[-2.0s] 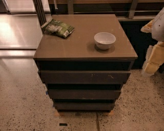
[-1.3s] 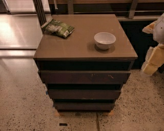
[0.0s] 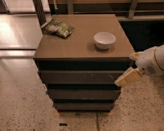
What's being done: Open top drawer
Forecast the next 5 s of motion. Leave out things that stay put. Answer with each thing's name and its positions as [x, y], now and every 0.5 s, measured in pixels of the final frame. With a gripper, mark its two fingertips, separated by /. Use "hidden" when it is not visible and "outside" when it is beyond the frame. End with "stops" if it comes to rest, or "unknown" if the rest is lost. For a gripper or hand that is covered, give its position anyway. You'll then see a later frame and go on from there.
robot gripper: [129, 56]/[116, 83] [123, 64]/[118, 74] [121, 68]/[121, 69] [117, 78]/[117, 79] [115, 80]/[114, 82] [113, 78]/[113, 80] [111, 77]/[111, 78] [106, 76]/[106, 78] [104, 70]/[103, 71] [103, 65]/[103, 66] [104, 65]/[103, 67]

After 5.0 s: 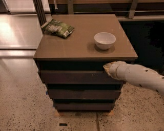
dark grey top drawer: [84, 71] [84, 71] [84, 71] [84, 71] [84, 71] [84, 72] [84, 73] [84, 74] [84, 75] [84, 76] [84, 77]
robot gripper: [104, 65]/[103, 67] [105, 66]/[104, 67] [104, 66]/[103, 67] [103, 66]/[102, 67] [101, 66]/[100, 67] [102, 67]/[101, 68] [102, 68]/[101, 69] [102, 69]/[102, 70] [103, 70]/[102, 71] [102, 72]/[102, 73] [102, 73]/[101, 74]

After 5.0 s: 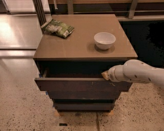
dark grey top drawer: [84, 77] [84, 77] [84, 79] [84, 80] [84, 81] [84, 84] [84, 86] [84, 87] [84, 88] stops
robot gripper: [102, 73]/[101, 74] [102, 74]/[101, 75] [101, 75]/[101, 76] [101, 77]/[101, 78] [102, 79]/[101, 80] [102, 82]/[101, 83] [102, 86]/[101, 87] [102, 83]/[101, 84] [102, 80]/[101, 81] [103, 76]/[102, 78] [106, 71]/[105, 73]

